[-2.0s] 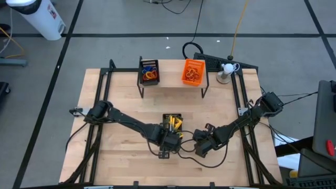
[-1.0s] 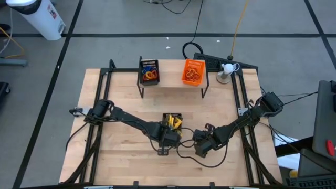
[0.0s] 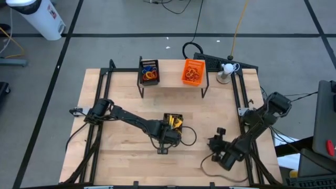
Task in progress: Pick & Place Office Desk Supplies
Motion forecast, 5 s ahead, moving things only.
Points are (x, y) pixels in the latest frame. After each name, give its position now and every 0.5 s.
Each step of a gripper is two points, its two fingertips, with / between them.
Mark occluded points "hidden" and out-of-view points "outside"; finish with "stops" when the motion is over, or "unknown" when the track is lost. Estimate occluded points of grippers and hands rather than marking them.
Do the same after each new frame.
black basket with yellow utility knives: (173, 126) (173, 120) (173, 113) (170, 101) (168, 87) (168, 85) (168, 78) (170, 73) (169, 69) (170, 71) (171, 72)
robot's left gripper: (166, 139)/(166, 139) (168, 139)/(168, 139) (170, 133)/(170, 133) (166, 115)/(166, 115) (165, 99)/(165, 99) (166, 98)/(166, 98) (165, 90)/(165, 90) (167, 86)/(167, 86) (166, 81)/(166, 81) (169, 81)/(169, 83) (170, 77)/(171, 81)
robot's right gripper: (207, 141)/(208, 137) (207, 136)/(207, 134) (205, 131)/(205, 129) stops

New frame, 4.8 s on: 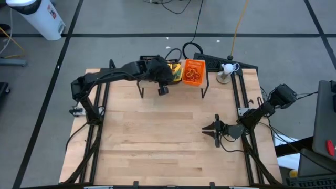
robot's left gripper: (170, 78)/(170, 82) (171, 84)/(172, 89) (153, 114)/(152, 119) (138, 122)/(137, 126) (133, 121)/(132, 126) (131, 121)/(130, 125) (130, 120)/(129, 124) (128, 117)/(128, 121) (128, 117)/(127, 120) (128, 119)/(127, 122) (128, 109)/(128, 114)
robot's right gripper: (204, 130)/(204, 127) (203, 130)/(203, 127) (203, 134)/(203, 131) (205, 135)/(205, 133) (207, 135)/(206, 133) (206, 133)/(205, 131) (206, 128)/(206, 126) (207, 121)/(207, 119) (209, 117)/(208, 115) stops

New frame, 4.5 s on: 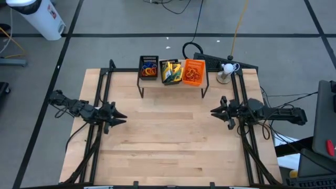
robot's left gripper: (128, 119)/(127, 122) (128, 109)/(128, 114) (131, 109)/(131, 114) (132, 106)/(132, 110) (133, 110)/(133, 114) (135, 109)/(135, 113) (136, 107)/(136, 111) (136, 110)/(135, 114) (134, 107)/(134, 111) (133, 101)/(133, 105) (133, 101)/(133, 105)

